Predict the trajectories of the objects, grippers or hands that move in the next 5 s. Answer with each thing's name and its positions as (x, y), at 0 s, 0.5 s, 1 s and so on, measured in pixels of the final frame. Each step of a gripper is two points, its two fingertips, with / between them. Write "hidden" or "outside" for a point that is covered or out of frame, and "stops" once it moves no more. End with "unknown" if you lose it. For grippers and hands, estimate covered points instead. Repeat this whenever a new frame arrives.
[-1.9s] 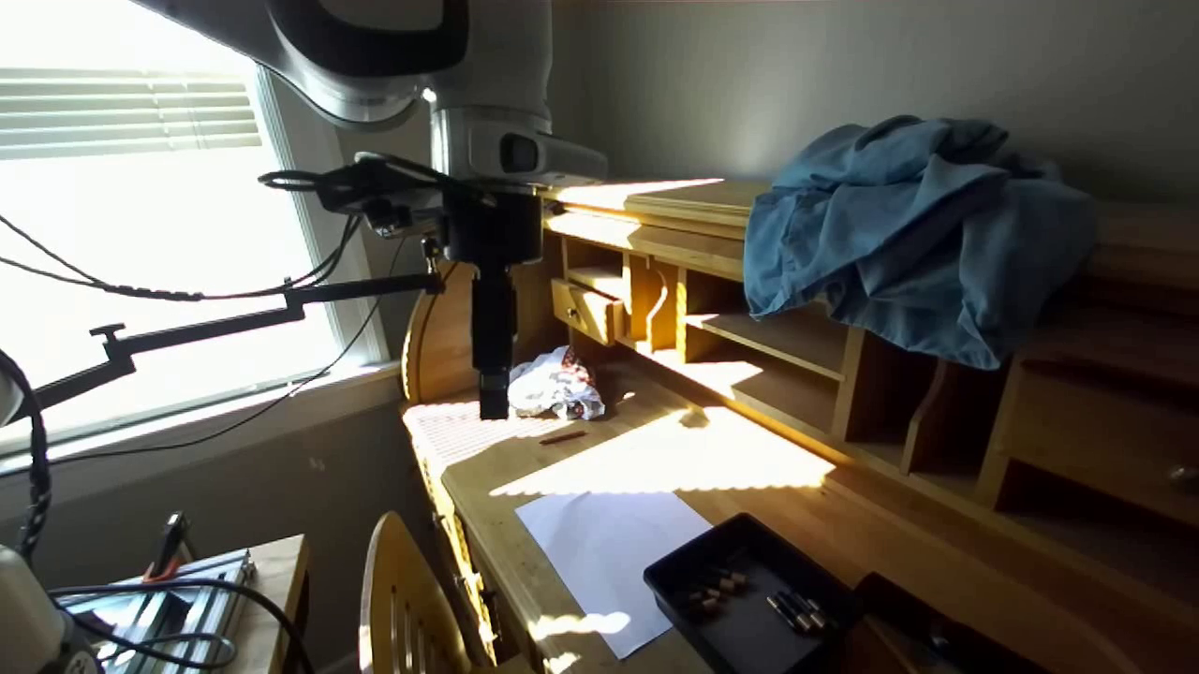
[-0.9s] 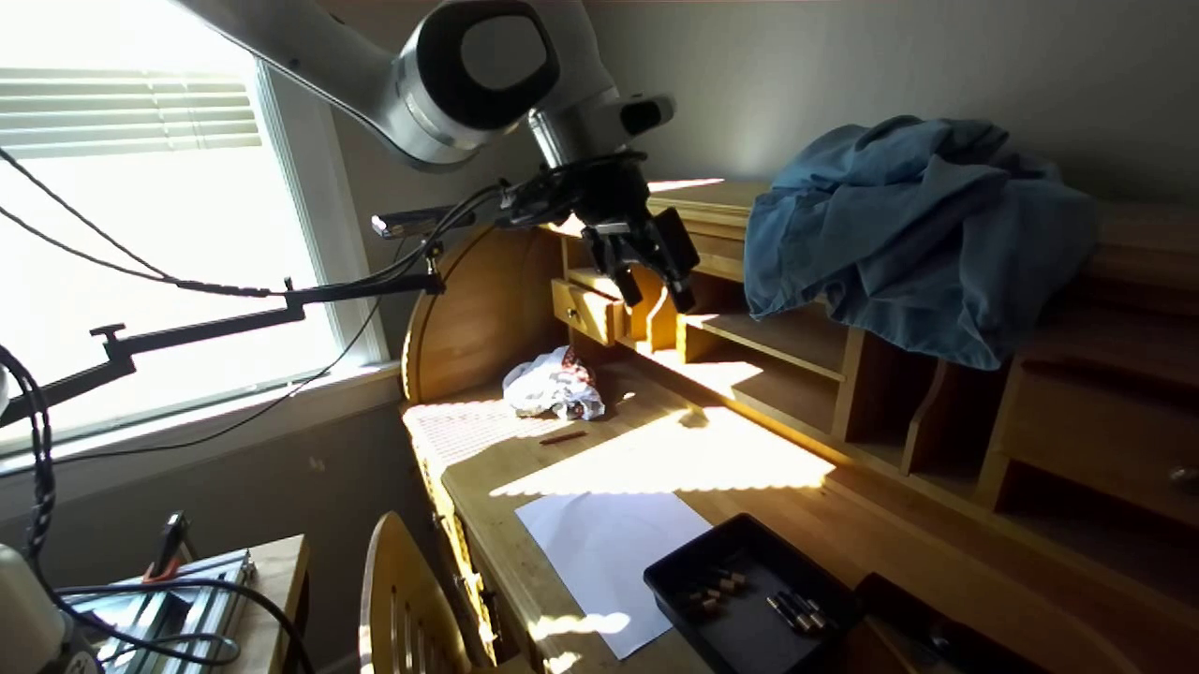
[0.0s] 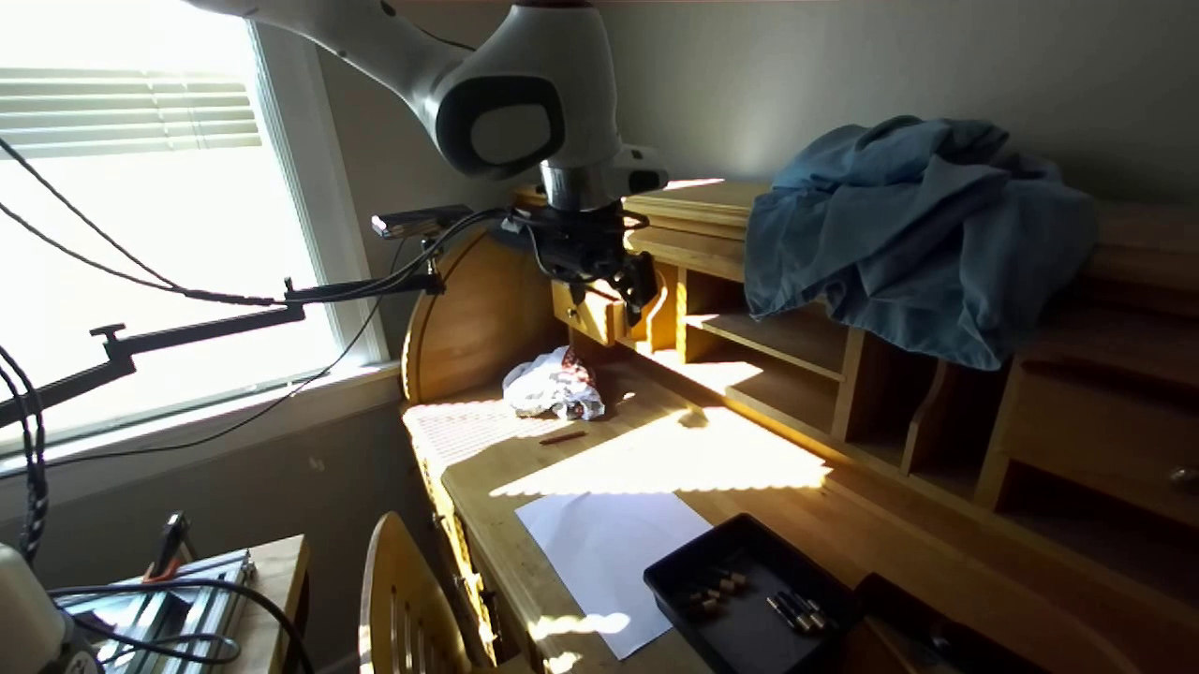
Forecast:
gripper: (635, 323)/(585, 303) (631, 324)/(583, 303) (612, 332)/(571, 304) (581, 333)/(548, 298) (576, 333)/(547, 299) (570, 333)/(537, 303) stops

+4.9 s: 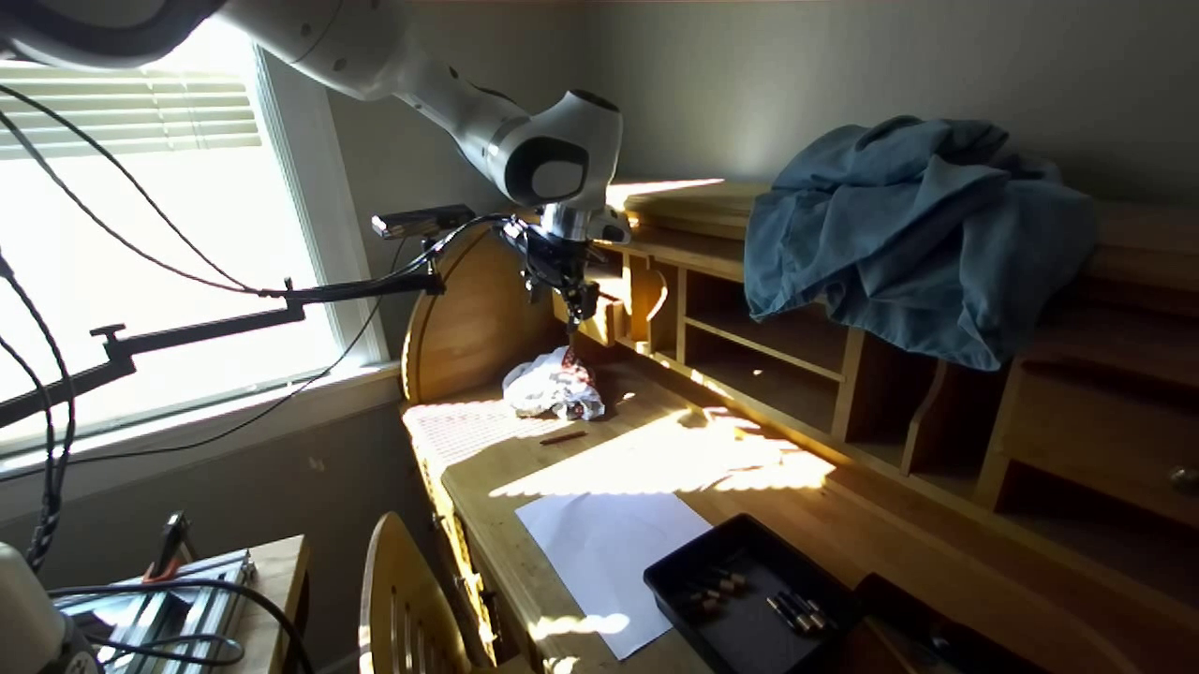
gripper: (572, 331)/(538, 305) (535, 329)/(502, 303) (515, 339)/(489, 313) (527, 356)/(501, 336) (529, 361)/(503, 343) (529, 361)/(503, 343) (529, 361)/(503, 343) (529, 361)/(503, 343) (530, 361)/(503, 343) (547, 363)/(523, 344) (541, 384)/(522, 363)

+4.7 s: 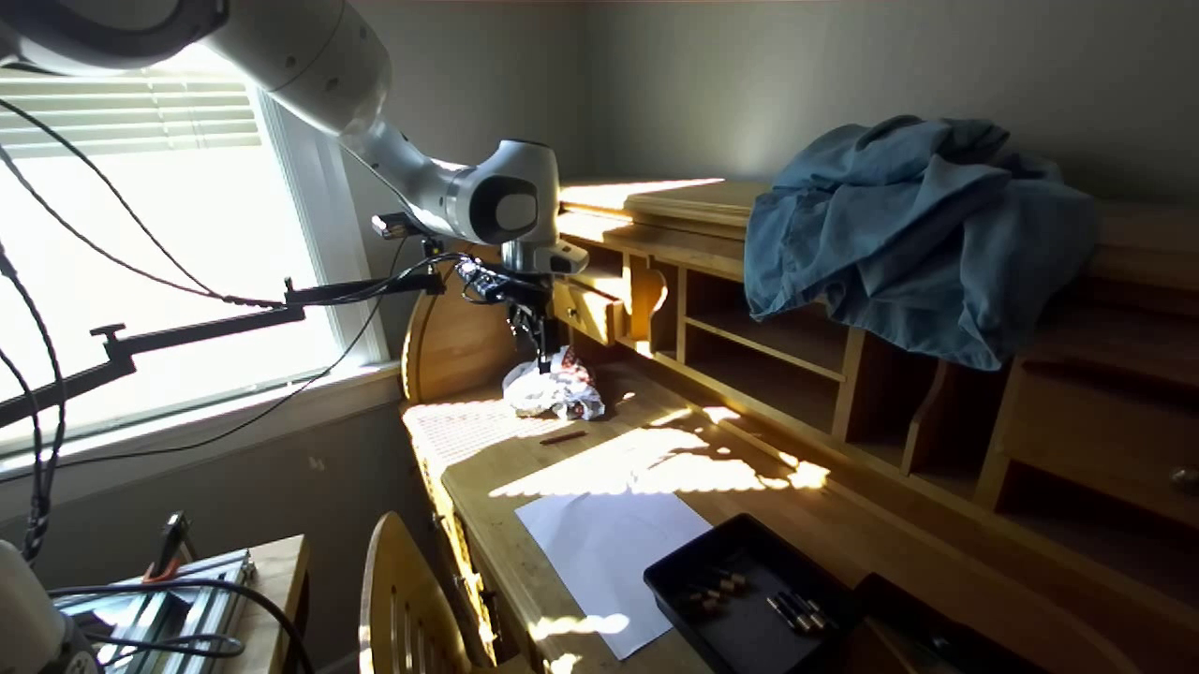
gripper: (546, 371)/(525, 351) (545, 393)/(526, 372) (558, 398)/(539, 375) (559, 396)/(539, 372) (556, 398)/(537, 374) (557, 401)/(537, 377) (557, 417)/(538, 392) (565, 424)/(545, 399) (567, 427)/(547, 402) (565, 432)/(544, 408) (568, 435)/(546, 412)

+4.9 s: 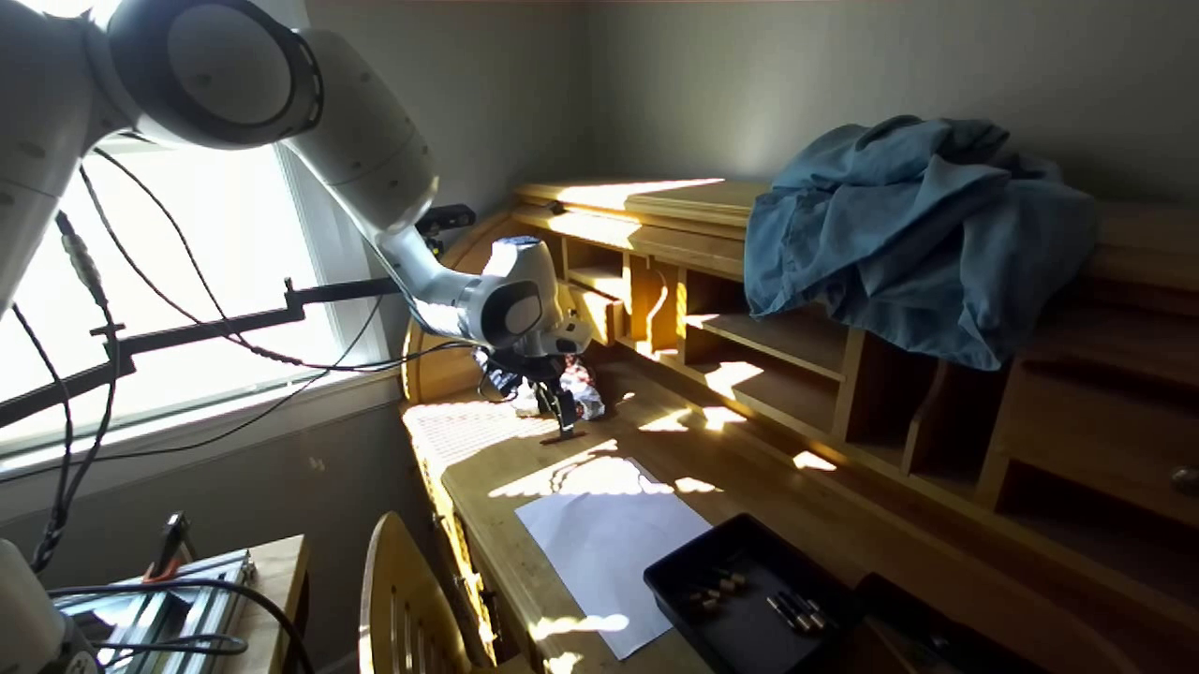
red pen: (562, 438) (562, 438) (562, 438) (562, 438) (565, 437) (569, 434) (564, 452) (558, 470) (556, 486) (562, 495) (567, 509)
gripper: (567, 435)/(546, 412) (568, 436)/(545, 414) (571, 442)/(550, 422) (571, 441)/(561, 432) (568, 437)/(566, 435) (576, 434)/(574, 431) (565, 443)/(564, 440) (552, 476)/(552, 473) (561, 487)/(561, 483) (563, 500)/(563, 496) (572, 505)/(573, 500)

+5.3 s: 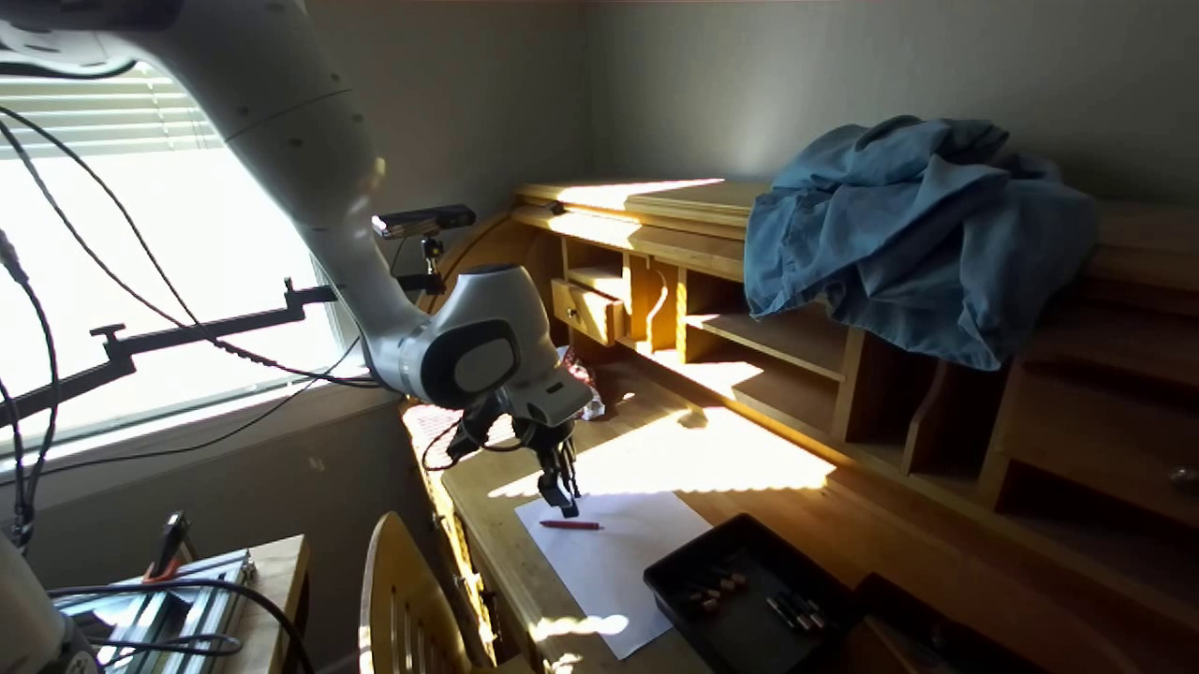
red pen: (570, 524) (571, 523) (571, 522) (571, 522) (571, 522) (571, 522) (571, 522) (571, 522) (577, 513) (592, 497) (608, 487)
gripper: (572, 512)/(575, 495) (575, 526)/(581, 487) (586, 535)/(591, 489) (599, 514)/(600, 471) (592, 519)/(593, 479) (592, 531)/(594, 492) (596, 533)/(597, 506) (599, 522)/(600, 514) (601, 517)/(601, 513) (626, 495)/(626, 491) (638, 482)/(638, 479)

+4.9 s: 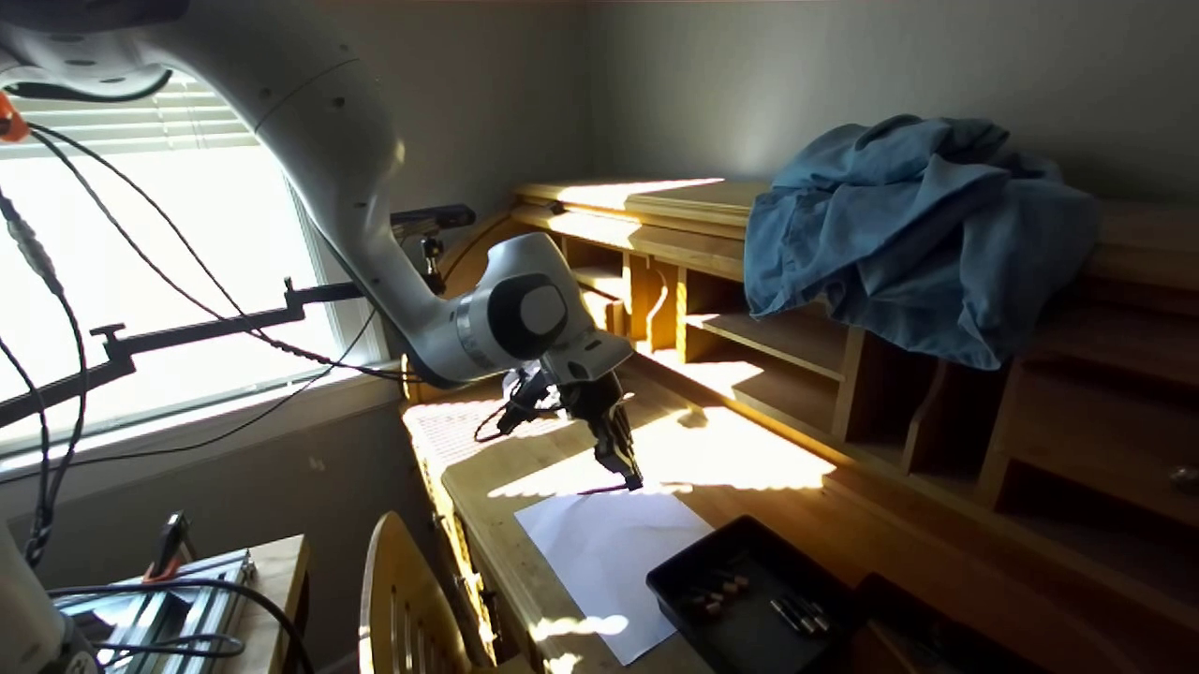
red pen: (607, 489) (612, 484) (621, 494) (634, 490) (643, 476) (650, 471) (653, 473) (649, 482) (647, 483) (648, 486) (652, 494)
gripper: (637, 485)/(637, 481) (638, 477)/(639, 474) (655, 486)/(656, 483) (663, 474)/(665, 473) (671, 456)/(672, 454) (674, 450)/(674, 448) (676, 455)/(675, 453) (672, 465)/(671, 462) (671, 466)/(670, 463) (672, 468)/(671, 465) (679, 478)/(679, 476)

